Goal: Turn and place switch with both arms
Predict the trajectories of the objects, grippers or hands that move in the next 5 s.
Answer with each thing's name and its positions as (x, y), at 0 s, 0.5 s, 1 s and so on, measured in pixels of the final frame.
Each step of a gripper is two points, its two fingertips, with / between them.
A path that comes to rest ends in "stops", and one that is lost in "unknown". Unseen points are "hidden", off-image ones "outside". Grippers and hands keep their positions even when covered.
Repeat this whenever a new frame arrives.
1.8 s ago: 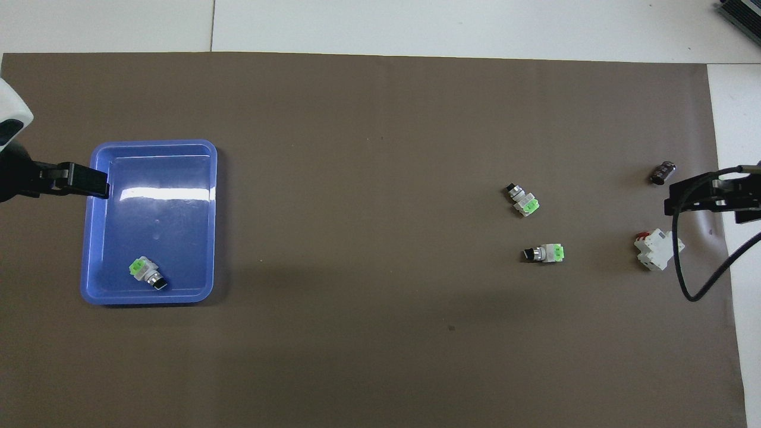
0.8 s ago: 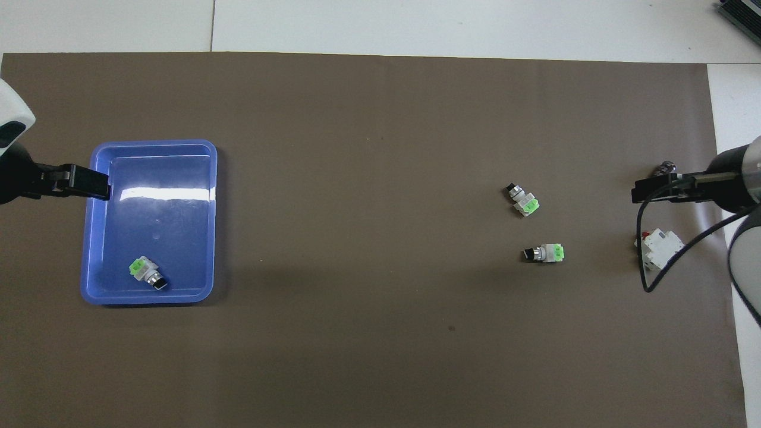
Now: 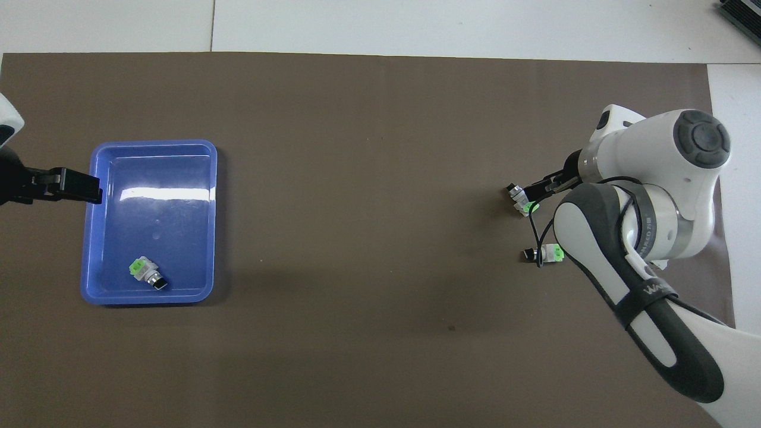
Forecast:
green and grey rotary switch: (522, 200) (522, 200) (522, 200) (518, 196) (490, 178) (409, 178) (339, 189) (314, 194) stops
robot's left gripper: (95, 196)/(30, 196) (83, 193)/(18, 195) (86, 192)/(21, 194) (90, 192)/(25, 194) (96, 199)/(39, 200) (130, 202)/(95, 208) (180, 189)/(159, 200) (229, 170)/(210, 189) (260, 157)/(249, 173) (271, 146)/(259, 162) (276, 168)/(265, 179)
robot's right gripper: (566, 172)/(528, 190) (547, 181)/(517, 206) (534, 192)/(508, 217) (523, 193)/(515, 208) (491, 173)/(485, 192) (407, 169)/(402, 192) (339, 176)/(331, 200) (316, 181)/(306, 206) stops

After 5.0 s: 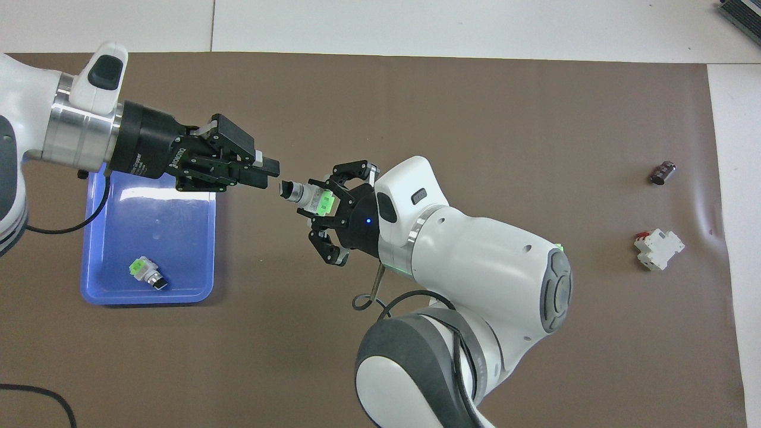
green and grey rotary switch: (308, 196) (308, 196) (308, 196) (308, 196) (309, 199) (308, 202) (304, 207) (298, 216) (295, 219) (294, 222) (285, 225)
robot's left gripper: (276, 168)/(265, 179) (287, 180)/(276, 190) (288, 185)/(277, 194) (288, 189)/(282, 194) (290, 192)/(286, 195) (287, 196)/(284, 198) (284, 203)/(281, 201) (274, 213)/(273, 209) (271, 217)/(269, 212) (271, 219)/(269, 214) (264, 227)/(262, 223)
robot's right gripper: (311, 182)/(302, 208) (311, 182)/(302, 208) (311, 182)/(302, 208) (311, 183)/(302, 208) (313, 184)/(304, 209) (311, 188)/(302, 213) (309, 192)/(300, 217) (301, 200)/(292, 225) (298, 203)/(290, 229) (299, 204)/(289, 230) (330, 172)/(305, 227)

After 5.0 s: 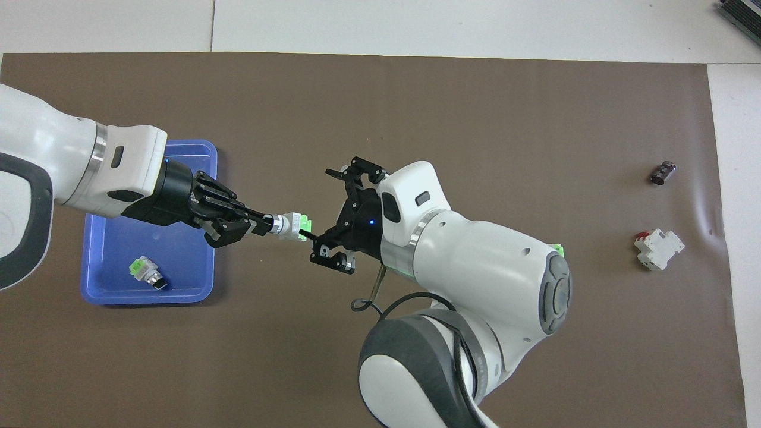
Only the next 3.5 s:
green and grey rotary switch: (285, 225) (216, 228) (153, 231) (112, 246) (109, 252) stops
robot's left gripper: (264, 227)/(262, 223) (203, 231)/(199, 228) (135, 231)/(131, 229) (91, 249)/(87, 247) (88, 244)/(58, 232) (125, 208)/(89, 200) (141, 207)/(91, 199) (98, 199)/(33, 195)
robot's right gripper: (330, 172)/(305, 227) (440, 109)/(405, 154) (518, 85)/(478, 126) (561, 106)/(515, 137) (645, 155)/(584, 166) (750, 196)/(681, 191) (736, 208)/(670, 202) (735, 211)/(667, 206)

